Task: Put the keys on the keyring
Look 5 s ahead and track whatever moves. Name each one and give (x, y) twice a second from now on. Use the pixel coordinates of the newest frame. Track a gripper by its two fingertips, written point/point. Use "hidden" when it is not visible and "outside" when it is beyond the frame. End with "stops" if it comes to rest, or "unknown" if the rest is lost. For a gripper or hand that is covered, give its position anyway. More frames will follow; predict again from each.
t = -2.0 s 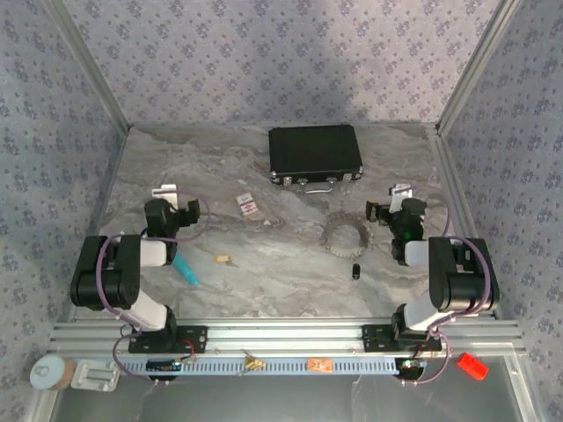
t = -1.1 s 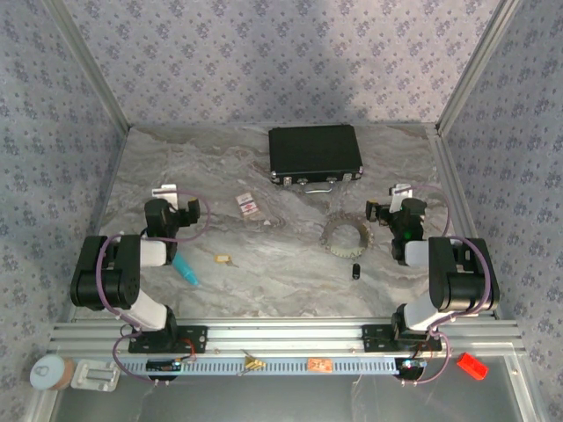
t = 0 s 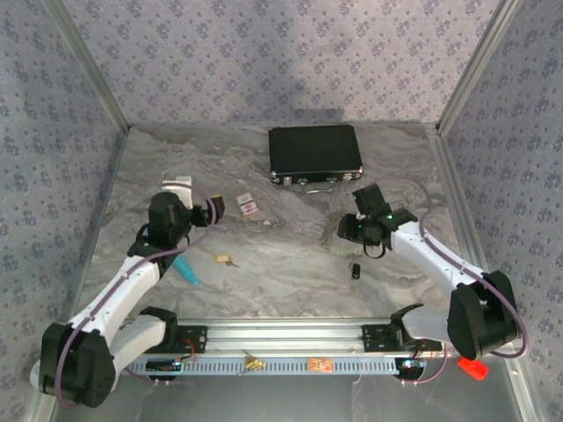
large metal keyring: (346, 236) (346, 236) (346, 236) (346, 236) hidden (313, 229) (293, 241) (279, 256) (277, 261) stops
robot's left gripper: (188, 197)/(218, 197) (209, 218)/(237, 219) (208, 218)/(236, 219) (207, 218)/(236, 219) (204, 216)/(233, 216) (201, 211)/(228, 215) (214, 207)/(234, 218) (245, 221)/(254, 235) (269, 241)/(271, 251) (274, 244)/(274, 250) (274, 248)/(274, 248)
robot's right gripper: (343, 231)/(355, 234) (330, 242)/(338, 245) (330, 245)/(335, 247) (328, 248)/(331, 249) (333, 247)/(333, 247) (327, 220)/(327, 220) (293, 230)/(293, 230) (281, 244)/(281, 243) (280, 248)/(280, 248) (277, 249)/(277, 249) (280, 250)/(280, 240)

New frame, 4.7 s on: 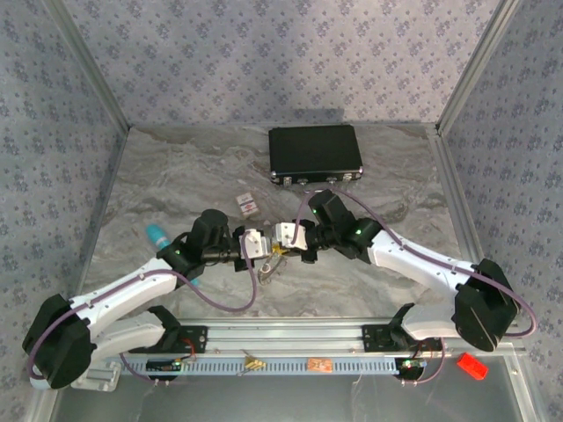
robot's left gripper: (274, 248)/(274, 248) (274, 248)/(274, 248) (274, 248)/(274, 248) (275, 249)/(275, 249) (275, 249)/(275, 249) (275, 249)/(275, 249) (275, 249)/(275, 249) (274, 248)/(275, 249) (263, 237)/(269, 252) (267, 239)/(272, 251) (273, 242)/(275, 251)
robot's right gripper: (277, 249)/(277, 249) (290, 242)/(291, 234) (284, 246)/(286, 235) (284, 250)/(286, 238) (278, 256)/(280, 242) (278, 254)/(280, 241) (279, 252)/(280, 243) (280, 249)/(280, 249) (285, 242)/(285, 242) (283, 245)/(283, 245) (280, 249)/(280, 249)

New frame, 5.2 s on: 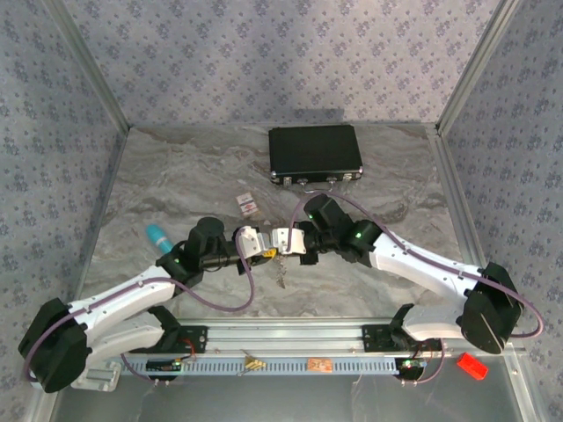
robot's right gripper: (280, 249)/(280, 249) (284, 248)/(284, 239) (287, 245)/(288, 236) (281, 246)/(281, 243) (280, 244)/(280, 243) (278, 245)/(278, 244) (275, 248)/(275, 248) (282, 248)/(282, 240) (282, 246)/(282, 238) (276, 248)/(276, 242) (273, 244)/(273, 244)

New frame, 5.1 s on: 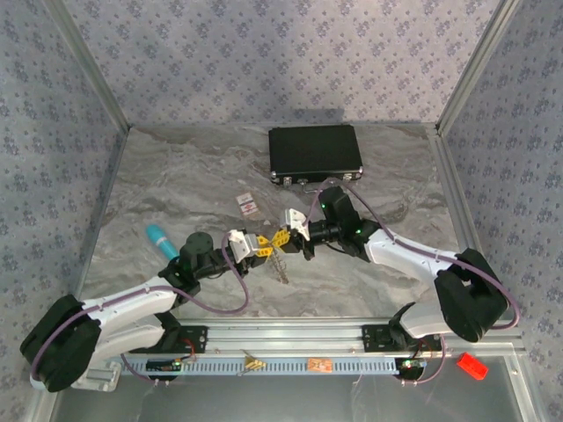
robot's right gripper: (273, 244)/(273, 244) (276, 247)/(276, 247) (273, 249)/(273, 249) (283, 245)/(283, 236) (275, 247)/(275, 244) (272, 243)/(272, 243) (275, 247)/(275, 247) (277, 247)/(277, 239) (277, 243)/(277, 235) (275, 242)/(275, 242) (274, 241)/(274, 240)

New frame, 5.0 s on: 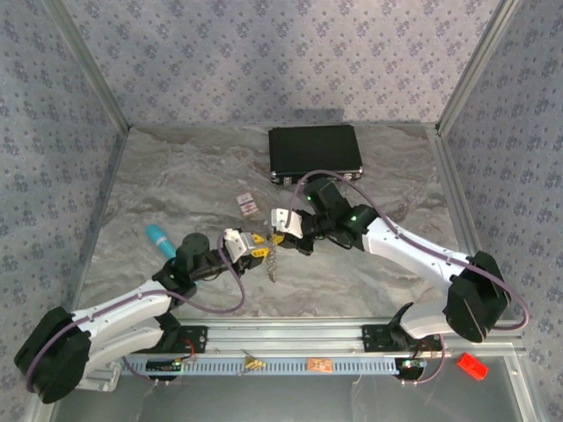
robot's left gripper: (265, 241)/(268, 249) (265, 245)/(268, 251) (268, 249)/(268, 249) (269, 250)/(269, 250) (269, 250)/(269, 250) (266, 248)/(268, 253) (267, 251)/(267, 251) (266, 248)/(268, 254) (225, 225)/(244, 237) (208, 247)/(225, 243) (222, 259)/(231, 257)
robot's right gripper: (274, 241)/(274, 240) (271, 248)/(271, 248) (278, 251)/(278, 243) (275, 254)/(274, 246) (271, 251)/(271, 250) stops

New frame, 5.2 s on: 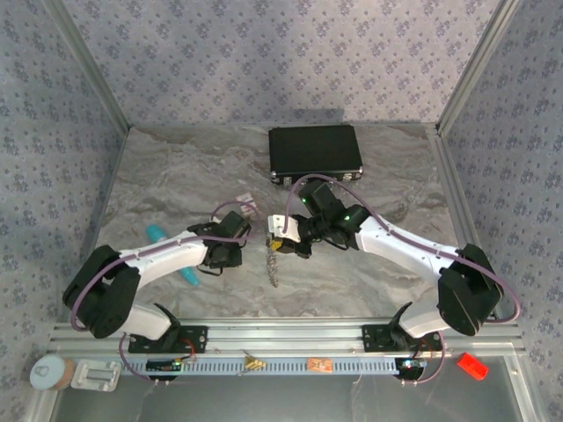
robot's left gripper: (224, 259)/(232, 258) (226, 259)/(232, 258) (227, 259)/(230, 259) (227, 260)/(228, 260) (232, 246)/(232, 246) (244, 237)/(244, 237) (259, 244)/(259, 244) (263, 249)/(263, 249) stops

